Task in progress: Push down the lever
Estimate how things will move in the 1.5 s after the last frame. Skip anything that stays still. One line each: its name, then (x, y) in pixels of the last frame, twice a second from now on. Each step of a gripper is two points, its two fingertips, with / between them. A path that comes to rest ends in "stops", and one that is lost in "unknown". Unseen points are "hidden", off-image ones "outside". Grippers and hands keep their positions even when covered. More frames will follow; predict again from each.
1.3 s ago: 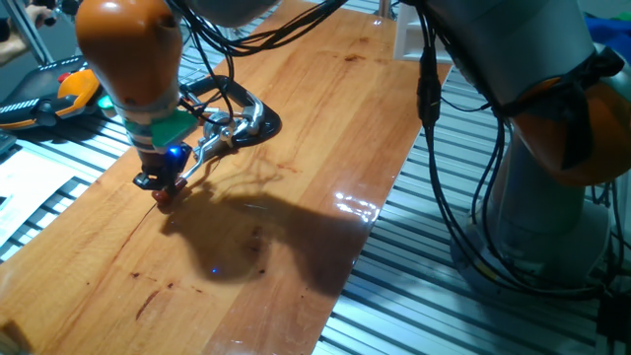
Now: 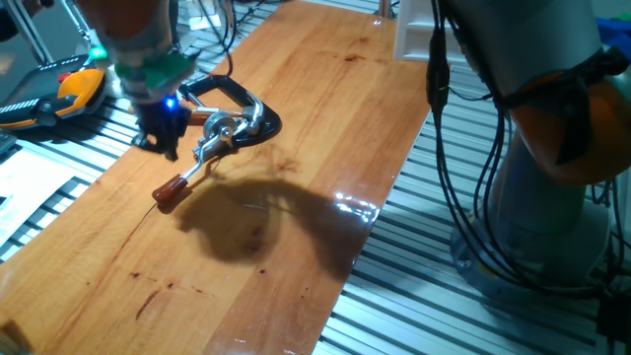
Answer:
gripper: (170, 157)/(170, 157) (181, 138)/(181, 138) (192, 126)/(192, 126) (201, 122)/(201, 122)

